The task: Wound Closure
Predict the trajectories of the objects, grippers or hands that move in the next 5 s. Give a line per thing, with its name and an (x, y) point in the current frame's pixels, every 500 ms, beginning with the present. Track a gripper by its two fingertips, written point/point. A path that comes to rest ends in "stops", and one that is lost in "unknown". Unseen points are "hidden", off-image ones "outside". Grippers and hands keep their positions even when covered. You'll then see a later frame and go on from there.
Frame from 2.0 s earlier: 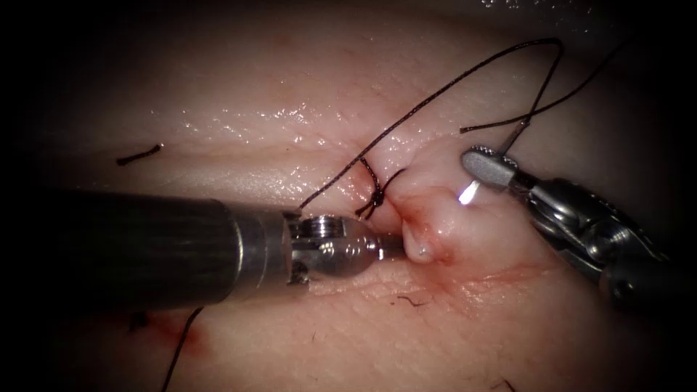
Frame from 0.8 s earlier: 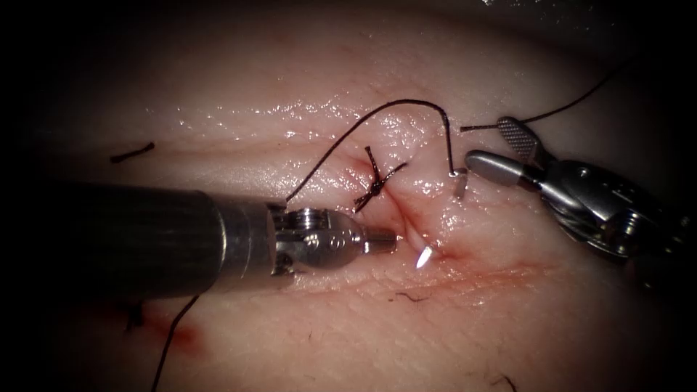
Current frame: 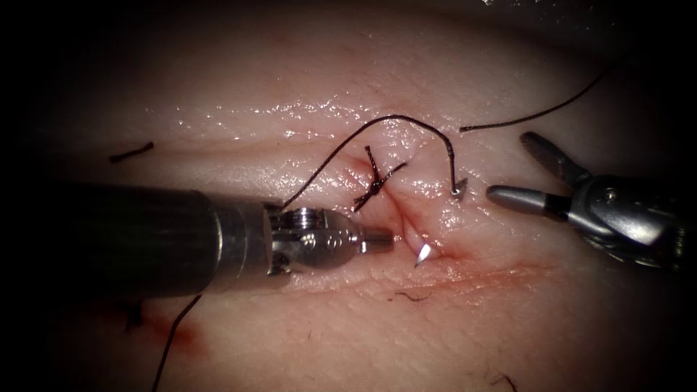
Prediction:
curved suture needle: (441, 224) (436, 216) (427, 216) (413, 243) (422, 244) (434, 235) (436, 233) stops
black suture thread: (381, 164) (386, 156) (389, 150) (385, 155) (384, 156) (395, 155) (397, 154) (402, 153) stops
left gripper: (393, 236)/(393, 247) (393, 237)/(393, 248) (393, 238)/(393, 248) (390, 237)/(390, 248) (377, 233)/(377, 243) (378, 240)/(376, 250) (404, 256)/(396, 273) (423, 259)/(395, 302) (433, 258)/(404, 305) (443, 257)/(413, 308) (442, 261)/(423, 297)
right gripper: (487, 193)/(523, 135) (461, 179)/(485, 143) (436, 173)/(449, 155) (416, 200)/(429, 178) (422, 218)/(442, 170) (480, 212)/(498, 160) (491, 221)/(507, 168) (487, 224)/(503, 172) (480, 230)/(496, 178) (474, 236)/(489, 184) (469, 239)/(486, 187)

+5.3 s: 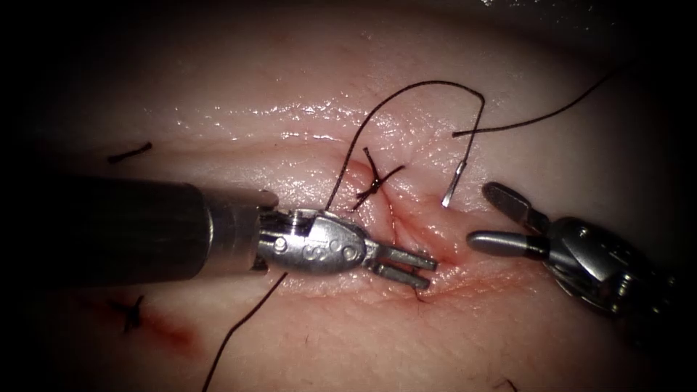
curved suture needle: (438, 226) (423, 259) (383, 329) (415, 250) (437, 219) (448, 233) (451, 249) (449, 253) (449, 254) (458, 263) (468, 266)
black suture thread: (403, 155) (400, 171) (405, 192) (406, 207) (424, 208) (431, 203) (433, 198) (430, 197) (430, 197) (432, 198) (435, 200)
left gripper: (437, 266)/(428, 285) (411, 306)/(402, 326) (376, 370)/(364, 391) (397, 324)/(388, 353) (425, 294)/(418, 324) (444, 306)/(436, 333) (458, 322)/(449, 345) (462, 326)/(455, 348) (463, 327)/(455, 349) (461, 306)/(431, 375) (447, 285)/(417, 356)
right gripper: (467, 240)/(485, 187) (465, 242)/(481, 189) (462, 254)/(474, 206) (466, 259)/(475, 220) (466, 255)/(470, 240) (454, 248)/(466, 231) (443, 244)/(459, 223) (439, 244)/(452, 226) (428, 243)/(439, 226) (429, 243)/(437, 230) (441, 237)/(446, 227)

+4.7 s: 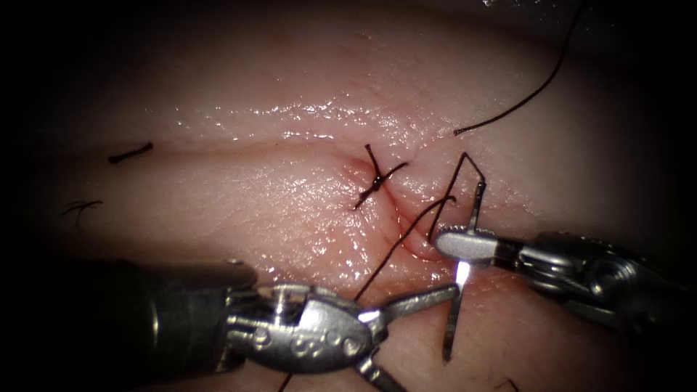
curved suture needle: (464, 268) (471, 264) (476, 262) (475, 265) (473, 266) (466, 265) (464, 246) (454, 223) (439, 214) (428, 216) (423, 218)
black suture thread: (433, 199) (436, 200) (438, 202) (439, 204) (434, 200) (433, 199) (428, 200) (421, 201) (416, 202) (412, 202) (409, 202)
left gripper: (458, 291)/(414, 391) (440, 282)/(419, 333) (423, 275)/(421, 286) (416, 278)/(415, 287) (418, 224)/(416, 234) (415, 205)/(413, 215) (405, 230)/(401, 238) (396, 241)/(387, 254) (395, 233)/(382, 255) (398, 223)/(387, 254) (395, 224)/(388, 255)
right gripper: (436, 243)/(441, 233) (444, 234)/(450, 223) (451, 227)/(456, 216) (449, 230)/(454, 219) (447, 231)/(453, 220) (443, 229)/(449, 217) (445, 205)/(452, 191) (444, 177)/(455, 164) (436, 167)/(451, 155) (427, 169)/(443, 157) (424, 170)/(442, 159)

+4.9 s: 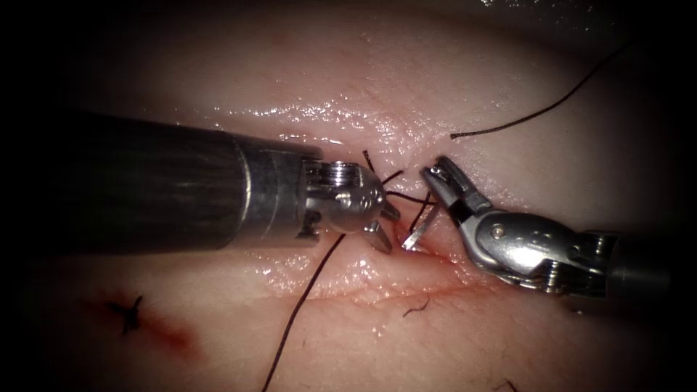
curved suture needle: (423, 218) (424, 220) (424, 221) (423, 223) (422, 225) (420, 228) (415, 231) (408, 232) (408, 232) (410, 232) (414, 230)
black suture thread: (409, 201) (409, 206) (407, 208) (405, 210) (403, 211) (402, 213) (399, 215) stops
left gripper: (397, 218)/(389, 252) (387, 247)/(382, 271) (381, 262)/(378, 283) (377, 274)/(373, 294) (372, 285)/(369, 305) (370, 293)/(366, 311) (360, 296)/(357, 313) (354, 301)/(353, 315) stops
right gripper: (423, 170)/(441, 159) (428, 170)/(446, 158) (427, 172)/(444, 159) (425, 174)/(442, 161) (422, 176)/(439, 163) (418, 178)/(436, 165) (412, 184)/(428, 171) (401, 188)/(414, 177) (397, 194)/(407, 186) (397, 200)/(404, 194) (397, 206)/(403, 203)

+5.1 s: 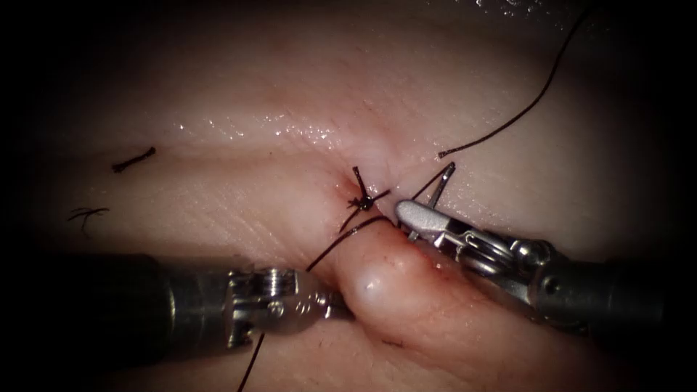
curved suture needle: (414, 231) (407, 235) (407, 236) (386, 255) (364, 274) (353, 284) (384, 260) (400, 245) (397, 235) (413, 224) (418, 220)
black suture thread: (394, 215) (391, 218) (391, 218) (384, 213) (376, 208) (373, 202) (389, 194) (398, 190) (397, 192) (402, 191) (402, 191)
left gripper: (355, 306)/(354, 318) (348, 308)/(347, 320) (350, 309)/(348, 321) (348, 307)/(346, 318) (346, 305)/(343, 316) (346, 297)/(342, 308) (355, 266)/(350, 279) (358, 242)/(349, 265) (363, 254)/(344, 289) (389, 253)/(367, 286) (408, 239)/(364, 307)
right gripper: (396, 207)/(402, 204) (387, 216)/(392, 212) (388, 218)/(393, 215) (381, 218)/(383, 218) (374, 218)/(374, 222) (382, 212)/(378, 216) (446, 181)/(439, 176) (488, 179)/(476, 159) (474, 220)/(460, 187) (515, 215)/(508, 180) (520, 214)/(515, 176)

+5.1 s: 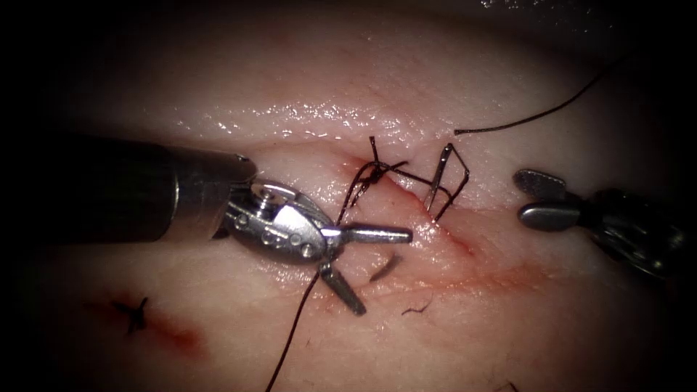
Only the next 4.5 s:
curved suture needle: (418, 220) (398, 240) (377, 260) (357, 279) (337, 297) (317, 314) (283, 302) (227, 238) (193, 169) hidden
black suture thread: (402, 191) (397, 197) (393, 203) (390, 207) (391, 206) (392, 205) (419, 206) (435, 208) (404, 213) (381, 196)
left gripper: (412, 235)/(362, 313) (399, 257)/(364, 313) (387, 280)/(367, 314) (366, 307)/(355, 326) (332, 342)/(321, 353) (299, 378)/(288, 381) (258, 379)/(253, 386) (221, 308)/(223, 341) (163, 194)/(167, 226) (100, 83)/(105, 109)
right gripper: (518, 215)/(514, 176) (514, 217)/(512, 177) (509, 220)/(509, 178) (487, 231)/(491, 185) (437, 257)/(448, 201) (388, 283)/(406, 218) (351, 282)/(355, 271) (288, 357)/(294, 340) (238, 379)/(254, 332) (337, 381)/(370, 287)

